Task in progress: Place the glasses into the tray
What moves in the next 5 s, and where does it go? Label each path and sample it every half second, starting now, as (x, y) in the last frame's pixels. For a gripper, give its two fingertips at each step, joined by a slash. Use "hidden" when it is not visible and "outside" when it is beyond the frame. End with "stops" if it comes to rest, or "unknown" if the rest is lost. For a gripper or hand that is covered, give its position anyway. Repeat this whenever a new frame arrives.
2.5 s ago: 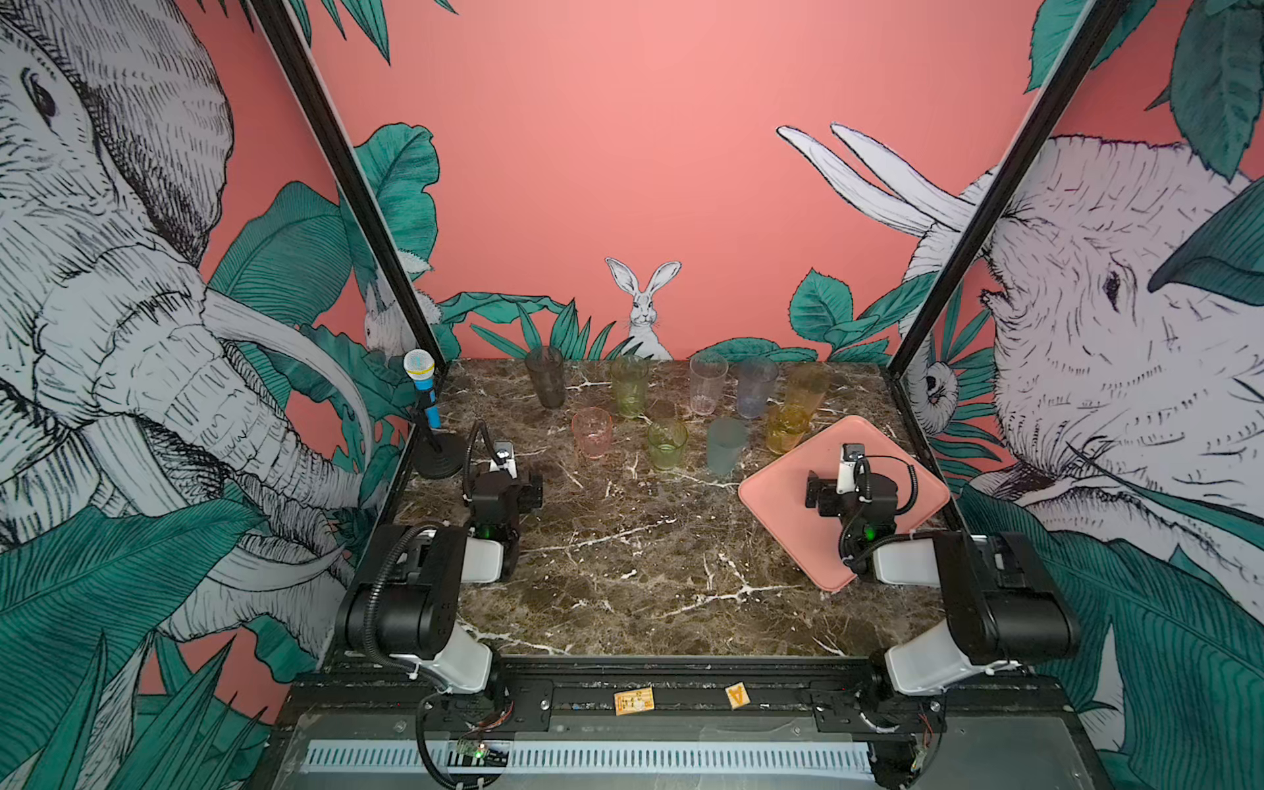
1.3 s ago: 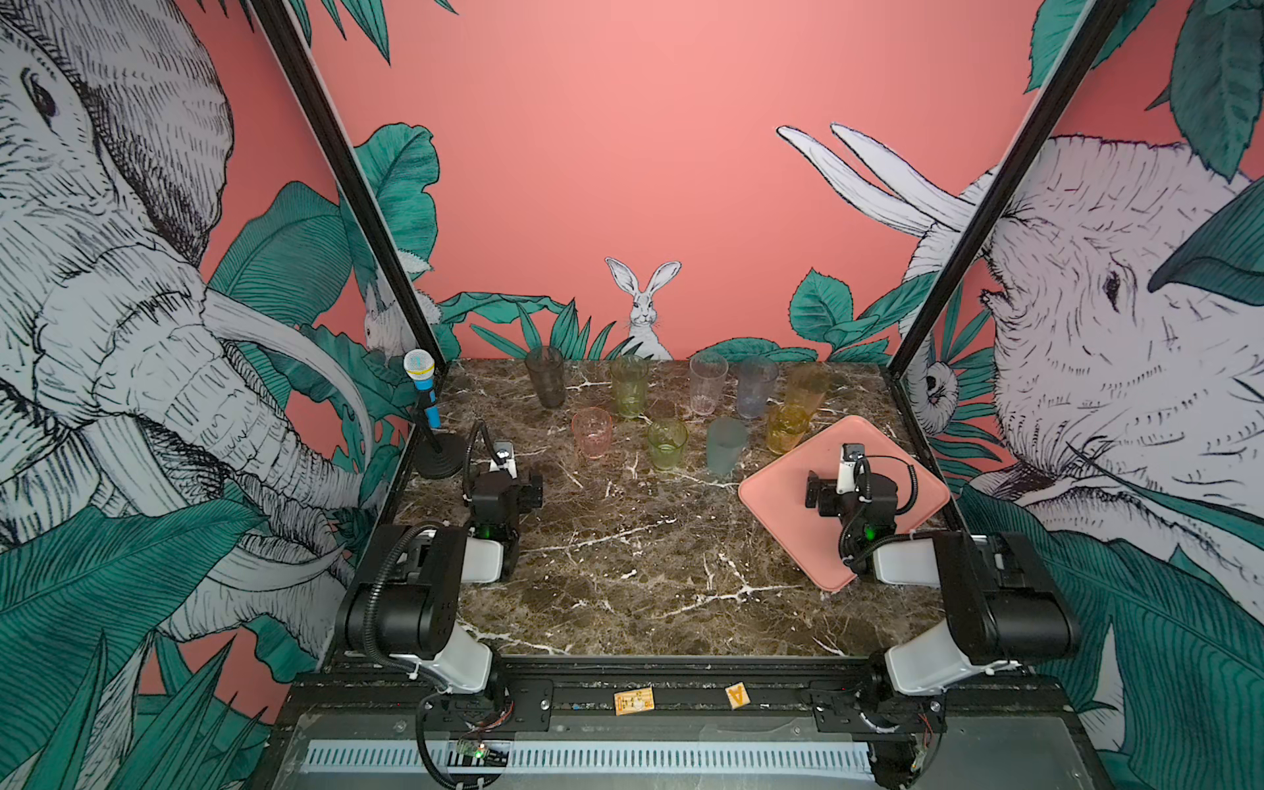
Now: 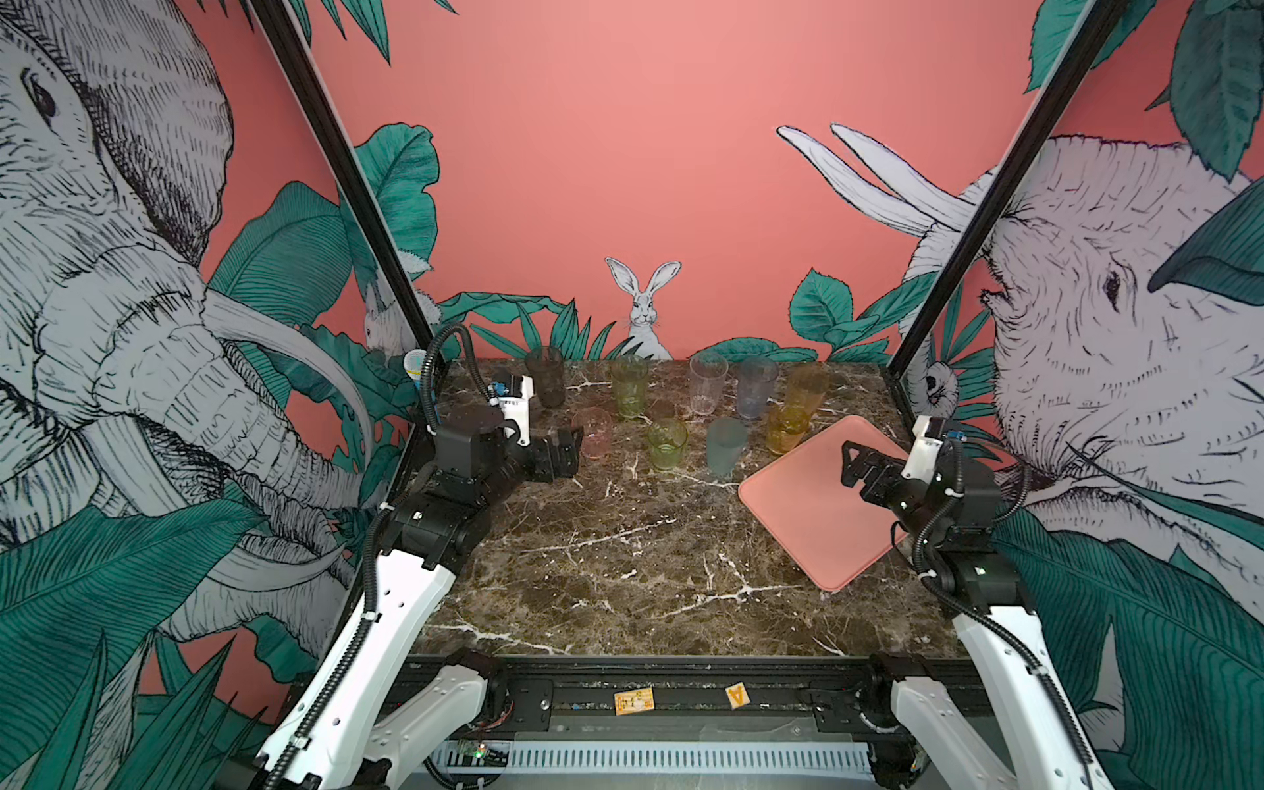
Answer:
pink tray: (843, 500) (843, 500) (843, 500) (843, 500) (843, 500) (843, 500) (840, 501) (827, 508) (802, 517) (775, 527) (745, 535)
robot's left gripper: (530, 428)/(583, 431) (595, 484)/(638, 485) (683, 516)/(724, 523) (745, 507)/(785, 517) (757, 521)/(793, 531) (751, 528)/(783, 538) (748, 528)/(778, 536) (729, 526)/(754, 531) (700, 532)/(716, 534) (674, 537)/(685, 538) (643, 538)/(649, 538)
robot's right gripper: (847, 445)/(889, 461) (805, 487)/(833, 505) (822, 501)/(860, 524) (868, 483)/(918, 504) (869, 493)/(920, 515) (864, 500)/(915, 521) (861, 502)/(911, 524) (859, 505)/(909, 526) (854, 507)/(903, 527) (849, 508)/(897, 529) (840, 504)/(885, 526)

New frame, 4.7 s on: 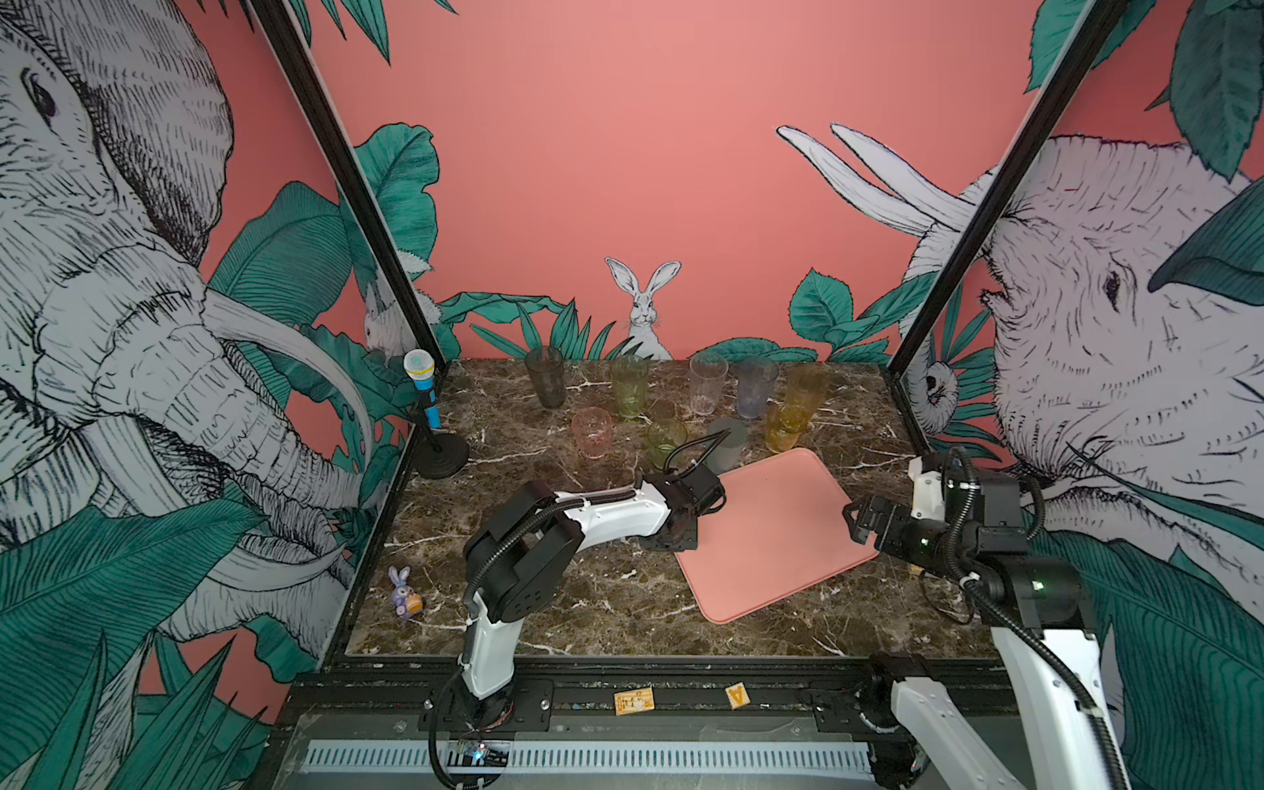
pink tray: (764, 531) (732, 538) (699, 545) (691, 553) stops
robot's left gripper: (665, 539)/(672, 539) (626, 536)/(631, 536) (594, 532)/(599, 532) (590, 529)/(592, 529) (586, 532)/(588, 532) (575, 531)/(590, 531) (548, 481)/(572, 476) (510, 425)/(537, 415) (507, 389)/(533, 379) (510, 361)/(534, 349) (517, 365)/(537, 355)
robot's right gripper: (846, 508)/(892, 528) (837, 505)/(880, 527) (822, 511)/(859, 531) (796, 519)/(833, 537) (778, 520)/(816, 535) (756, 526)/(795, 537) (725, 526)/(765, 529) (727, 512)/(770, 508) (737, 508)/(784, 498) stops

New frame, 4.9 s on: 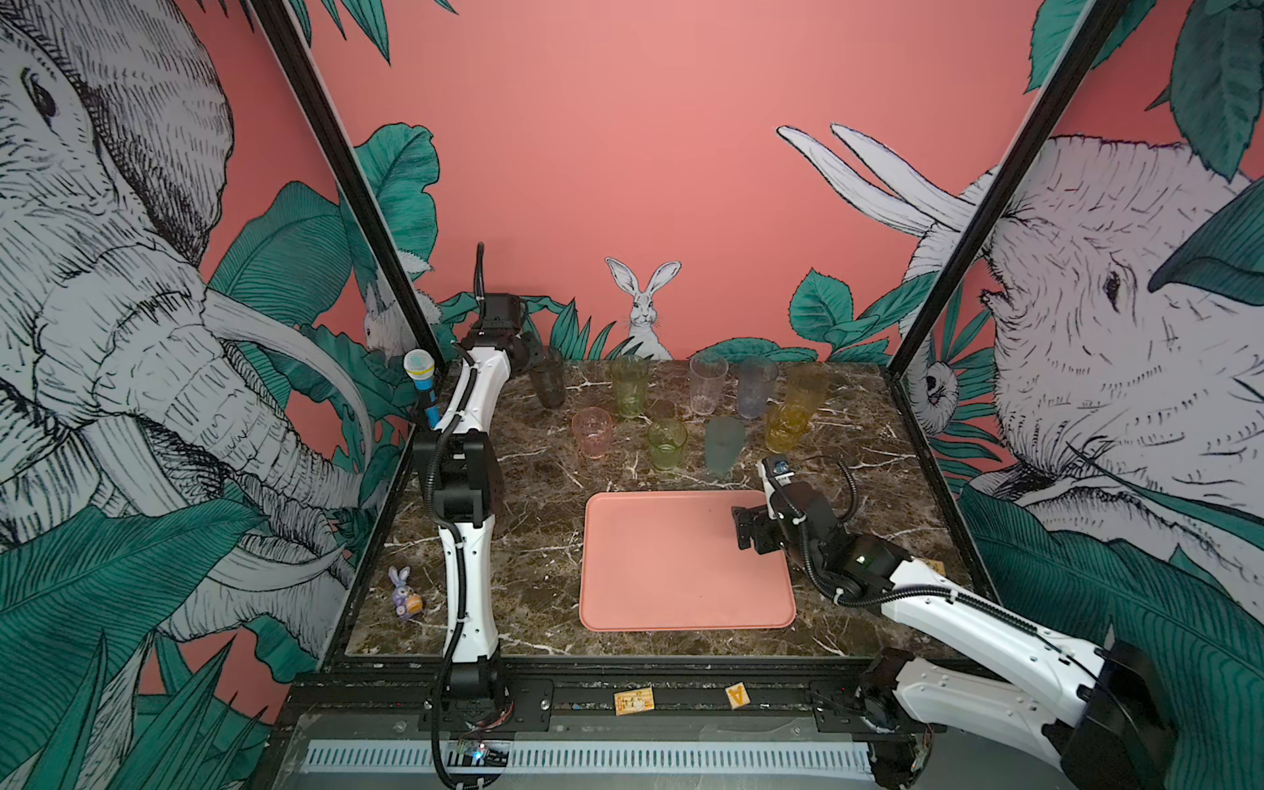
tall dark grey glass: (547, 377) (547, 377) (549, 377) (540, 380) (531, 383) (531, 425) (570, 473) (589, 486) (599, 489) (609, 491) (610, 494)
robot's left gripper: (517, 363)/(538, 353) (522, 369)/(536, 362) (526, 368)/(531, 366) (529, 381)/(531, 380) (511, 386)/(513, 385) (505, 430)/(508, 429) (544, 473)/(547, 472) (562, 493)/(565, 493) (581, 485)/(584, 485) stops

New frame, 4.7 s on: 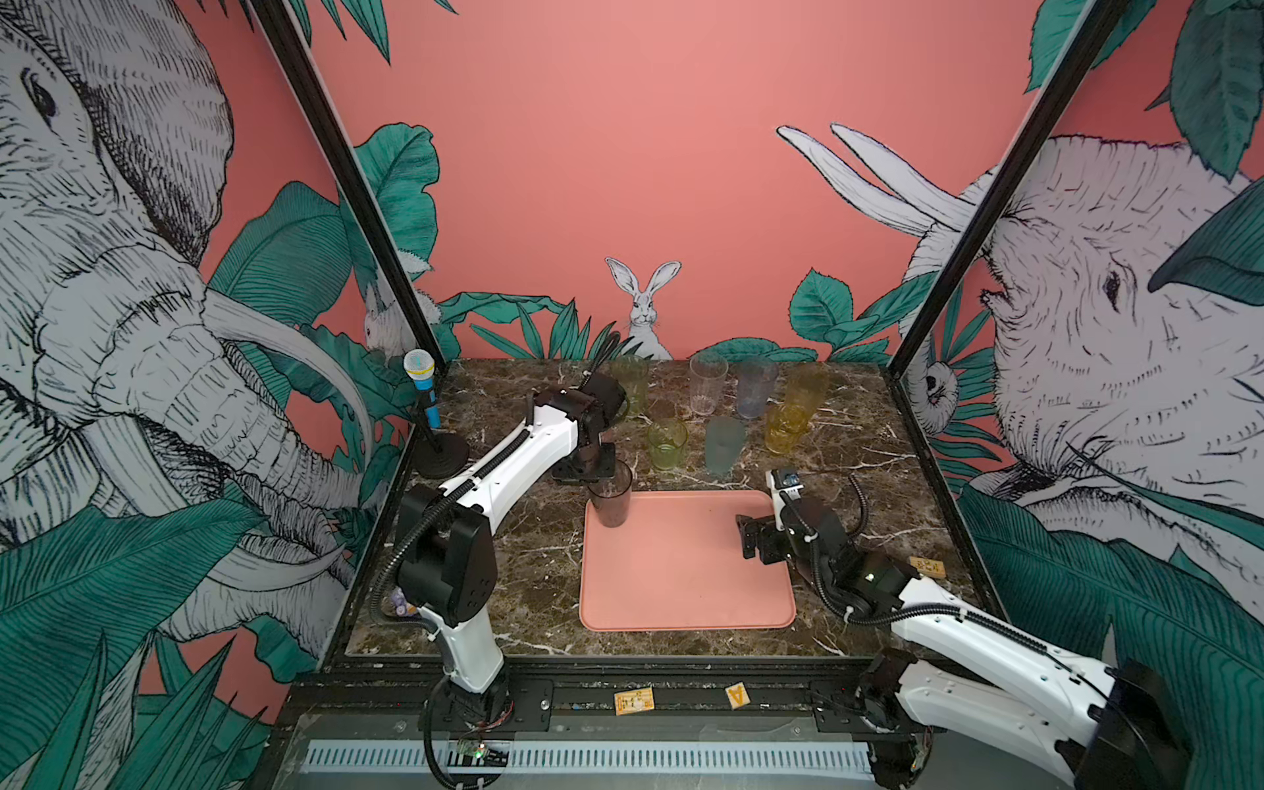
robot's left gripper: (589, 483)/(592, 483) (585, 483)/(593, 483) (578, 471)/(600, 471) (569, 421)/(597, 418) (572, 386)/(597, 381) (594, 372)/(617, 367) (608, 371)/(628, 365) (611, 374)/(626, 368) (613, 375)/(623, 371) stops

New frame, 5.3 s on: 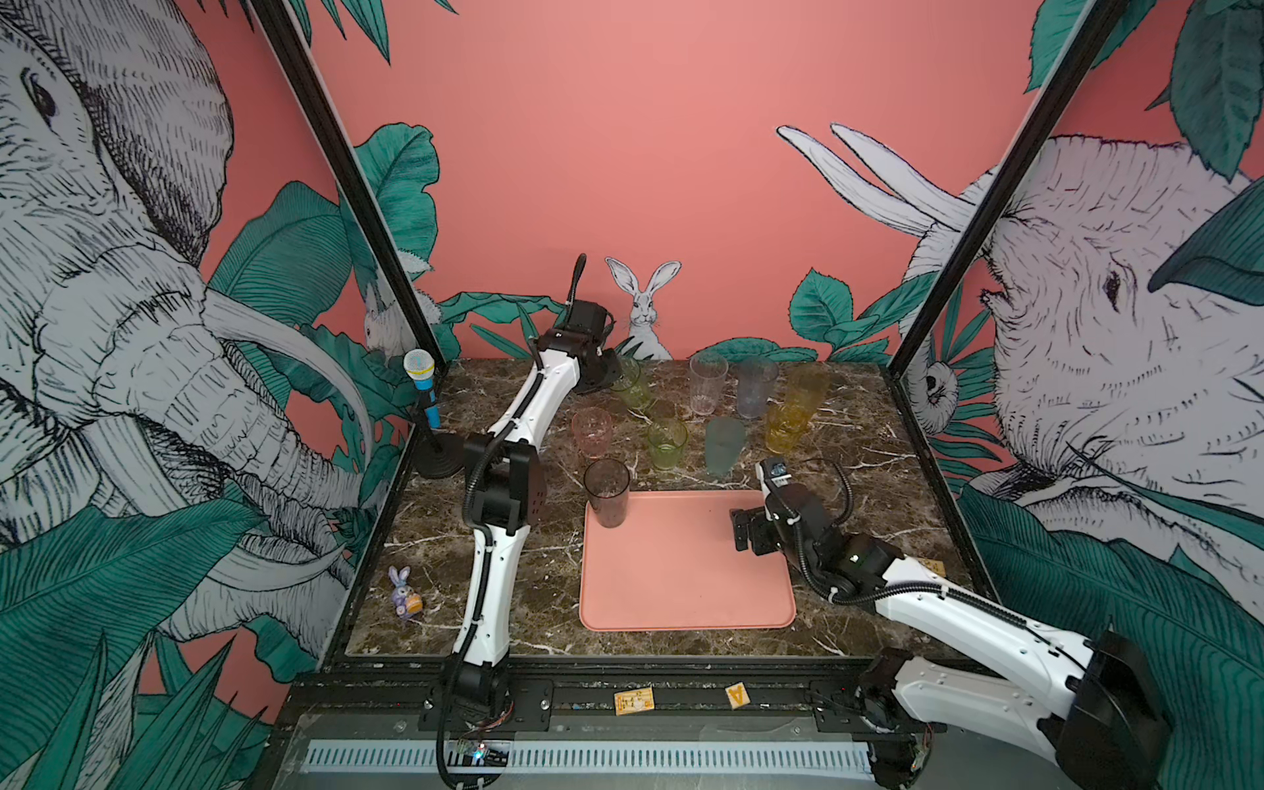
tall green glass: (630, 381) (617, 363) (594, 389) (566, 440) (551, 489) (558, 521) (585, 531) (594, 532) (604, 533) stops
robot's left gripper: (611, 380)/(613, 379) (593, 359)/(595, 358) (566, 388)/(569, 387) (533, 436)/(537, 436) (516, 489)/(519, 489) (534, 522)/(538, 522) (557, 526)/(560, 526) (569, 526)/(572, 526) (580, 527)/(583, 527) stops

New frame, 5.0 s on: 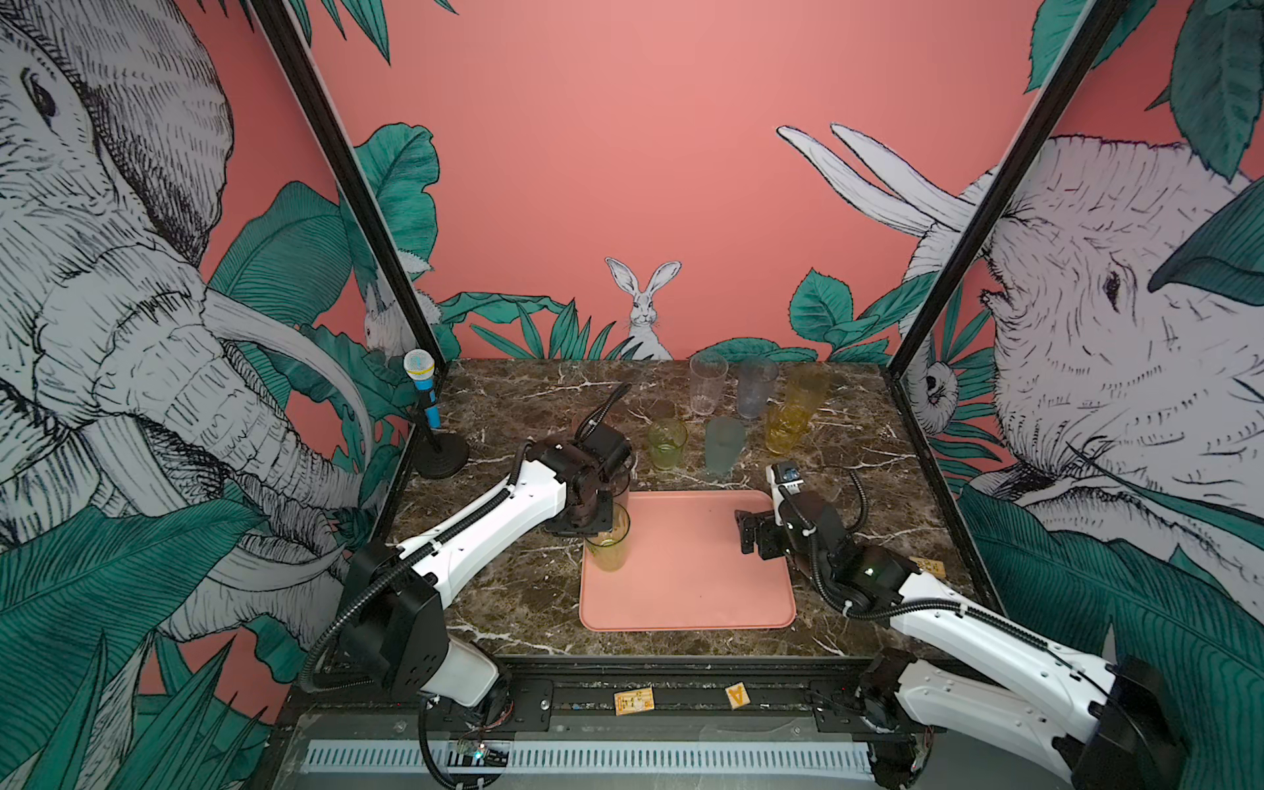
robot's left gripper: (581, 529)/(589, 529) (578, 519)/(597, 519) (569, 498)/(592, 498) (577, 461)/(602, 461) (625, 402)/(648, 403) (669, 381)/(691, 382) (686, 376)/(709, 375) (684, 374)/(710, 370) (681, 372)/(706, 367) stops

